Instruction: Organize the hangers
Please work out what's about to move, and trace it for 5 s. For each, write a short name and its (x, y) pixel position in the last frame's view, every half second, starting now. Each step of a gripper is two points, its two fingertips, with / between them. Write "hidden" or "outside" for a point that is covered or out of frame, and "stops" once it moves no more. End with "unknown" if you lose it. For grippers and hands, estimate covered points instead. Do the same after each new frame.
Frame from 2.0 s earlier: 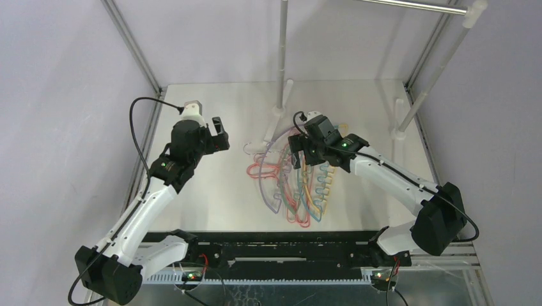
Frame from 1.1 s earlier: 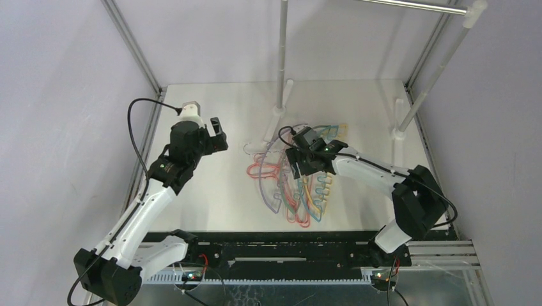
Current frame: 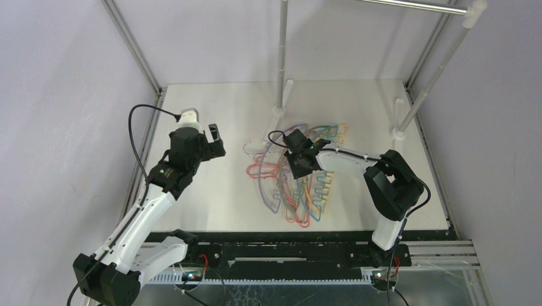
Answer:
blue plastic hanger: (318, 172) (316, 159) (327, 114) (331, 64) (337, 42) (346, 42) (353, 47) (355, 57) (357, 53) (361, 59) (355, 54)
yellow plastic hanger: (324, 167) (318, 160) stops
robot's right gripper: (295, 177)/(298, 176) (298, 172)/(298, 172) (311, 117)/(311, 117) (315, 46)/(315, 46) (327, 29)/(327, 29) (342, 33)/(342, 33) (343, 49)/(353, 61) (329, 103)/(352, 107) (301, 164)/(316, 159) (289, 181)/(298, 177) (280, 190)/(288, 186)

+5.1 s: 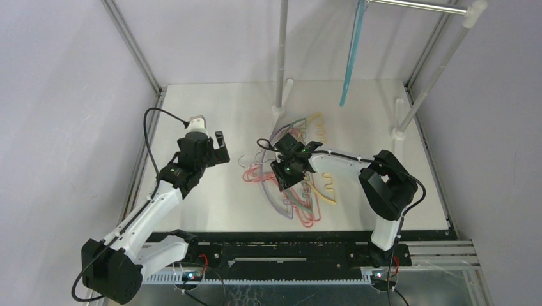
green plastic hanger: (295, 165) (295, 165) (288, 148) (286, 138) (286, 155) (290, 162) (289, 157) (288, 152) (293, 107) (311, 63) (315, 40)
robot's left gripper: (201, 154)/(225, 149) (200, 155)/(225, 150) (200, 155)/(225, 150) (200, 154)/(224, 150) (197, 158)/(221, 153) (195, 160)/(220, 155) stops
robot's right gripper: (281, 190)/(287, 187) (285, 187)/(285, 187) (272, 145)/(272, 145) (279, 139)/(279, 139) (281, 179)/(281, 179) (281, 187)/(281, 187) (278, 188)/(283, 185) (282, 183)/(282, 183) (288, 114)/(288, 114) (291, 67)/(291, 67) (298, 41)/(298, 41)

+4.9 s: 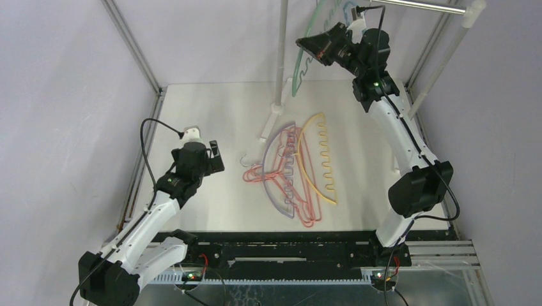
blue plastic hanger: (360, 52) (360, 52) (359, 52) (373, 57) (372, 48) (368, 53) (368, 54) (371, 59) (365, 57) stops
green plastic hanger: (313, 41) (321, 37) (320, 43) (316, 45) (319, 47) stops
purple plastic hanger: (279, 170) (279, 170) (279, 170) (279, 170) (279, 170) (279, 170) (279, 170) (279, 170) (279, 170) (272, 162) (264, 153)
robot's right gripper: (297, 42)/(297, 42) (307, 36)/(307, 36) (306, 39)/(309, 46) (314, 52)/(329, 62) (312, 152)/(330, 149) (299, 179)/(313, 175) (288, 175)/(298, 170) (264, 186)/(272, 181) (265, 197)/(273, 191) (267, 196)/(267, 196) (259, 179)/(259, 179)

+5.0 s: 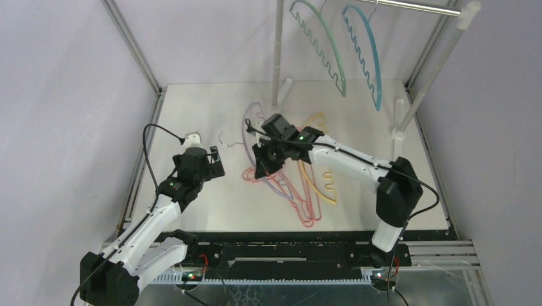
purple plastic hanger: (263, 152) (280, 115) (289, 78) (297, 48) (294, 42) (300, 45) (306, 47) (312, 48) (316, 49) stops
robot's right gripper: (258, 177)/(258, 177) (270, 134)/(270, 134) (278, 91)/(278, 91) (286, 59)/(286, 59) (285, 44)/(285, 44) (288, 40)/(288, 40) (291, 41)/(297, 54) (301, 63)/(319, 74) (305, 147)/(330, 143) (303, 181)/(306, 180) (301, 178)/(312, 175)

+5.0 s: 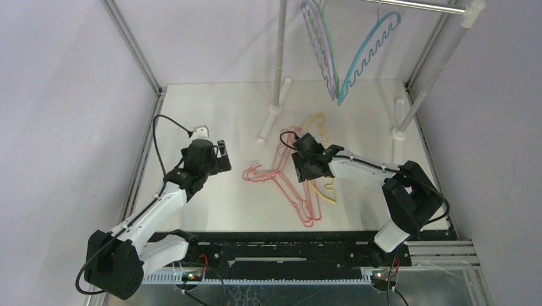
green plastic hanger: (326, 48) (323, 49) (324, 48) (326, 48) (325, 48) (323, 49) (318, 48) (314, 47) (317, 47) (320, 48) (323, 49)
yellow plastic hanger: (316, 158) (316, 158) (318, 161) (285, 140) (287, 98) (298, 55) (301, 43) (303, 40) (304, 42) (306, 44) (310, 46)
robot's left gripper: (203, 164)/(226, 159) (203, 165)/(226, 160) (202, 165)/(226, 160) (203, 165)/(226, 160) (203, 166)/(226, 161) (201, 166)/(225, 162) (201, 166)/(225, 162) (202, 169)/(225, 165) (202, 169)/(226, 165) (202, 169)/(226, 165) (202, 141)/(226, 137)
robot's right gripper: (301, 178)/(312, 175) (306, 183)/(312, 181) (307, 182)/(307, 182) (282, 163)/(282, 163) (291, 112)/(291, 112) (291, 69)/(291, 69) (295, 46)/(295, 46) (295, 41)/(295, 41) (296, 45)/(296, 48) (306, 46)/(317, 57) (318, 64)/(338, 67)

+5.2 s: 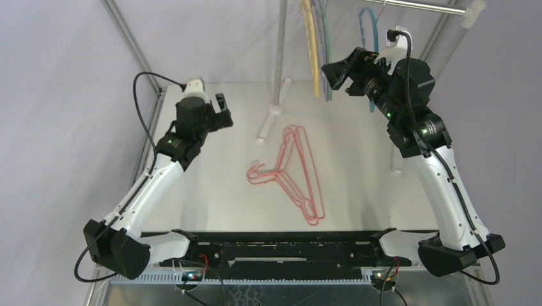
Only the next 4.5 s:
blue plastic hanger: (369, 58) (369, 58) (367, 58) (365, 57) (351, 54) (323, 47) (298, 43) (299, 44) (309, 47) (307, 46)
green plastic hanger: (324, 49) (326, 49) (326, 49) (325, 49) (325, 48) (318, 47) (294, 42) (295, 42) (302, 46) (299, 45)
purple plastic hanger: (319, 49) (321, 49) (321, 49) (319, 49) (320, 48) (314, 47) (291, 42) (292, 42) (299, 45) (294, 45)
yellow plastic hanger: (312, 46) (311, 47) (311, 47) (312, 47) (310, 45) (304, 43) (286, 41) (287, 41) (293, 44) (288, 44)
robot's left gripper: (204, 116)/(229, 112) (212, 113)/(237, 109) (210, 127)/(234, 123) (210, 127)/(234, 124) (209, 128)/(233, 124) (201, 138)/(225, 133) stops
robot's right gripper: (325, 66)/(346, 68) (383, 39)/(402, 47) (386, 42)/(386, 42) (387, 34)/(387, 34) (374, 13)/(374, 13) (330, 6)/(330, 6) (305, 10)/(305, 10) (297, 23)/(299, 24) (325, 13)/(336, 17) (327, 52)/(350, 59)

